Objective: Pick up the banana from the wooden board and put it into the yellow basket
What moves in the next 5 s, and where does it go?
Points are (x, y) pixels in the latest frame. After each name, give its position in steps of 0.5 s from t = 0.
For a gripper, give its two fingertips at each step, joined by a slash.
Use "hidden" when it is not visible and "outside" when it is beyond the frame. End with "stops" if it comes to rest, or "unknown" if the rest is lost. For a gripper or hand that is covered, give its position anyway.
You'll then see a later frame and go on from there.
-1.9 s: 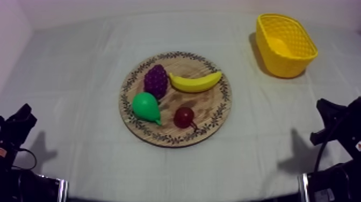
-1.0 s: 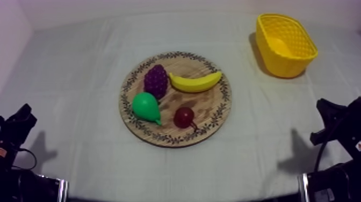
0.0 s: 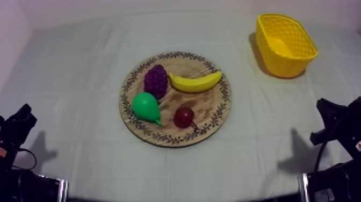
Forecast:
robot's right gripper: (319, 102)/(320, 102) (319, 102)/(319, 102) (319, 102)/(319, 102) (322, 99)/(323, 99) (336, 56)/(336, 56) (324, 18)/(324, 18) outside (268, 17)/(268, 16) (252, 24)/(253, 22) (238, 49)/(251, 19) (220, 62)/(232, 26)

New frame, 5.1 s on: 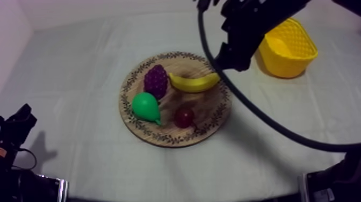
yellow toy banana: (195, 84) (195, 84) (196, 83) (195, 81) (197, 74) (225, 19) (267, 2) (293, 15) (287, 45) (284, 49) (282, 49)
robot's right gripper: (215, 67)/(226, 30) (195, 78)/(201, 46) (189, 87)/(195, 63) (195, 94)/(198, 78) (195, 85)/(197, 76) (216, 30)/(221, 21) outside (287, 8)/(296, 7) (286, 32)/(296, 31) (288, 31)/(305, 30) (314, 27)/(315, 27)

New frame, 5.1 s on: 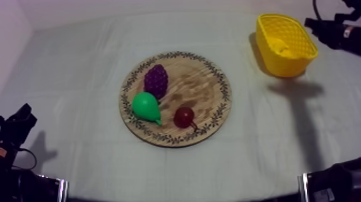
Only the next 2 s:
robot's right gripper: (315, 31)/(316, 32) (313, 77)/(314, 77) (315, 102)/(315, 102) (320, 104)/(320, 104) (320, 104)/(320, 103)

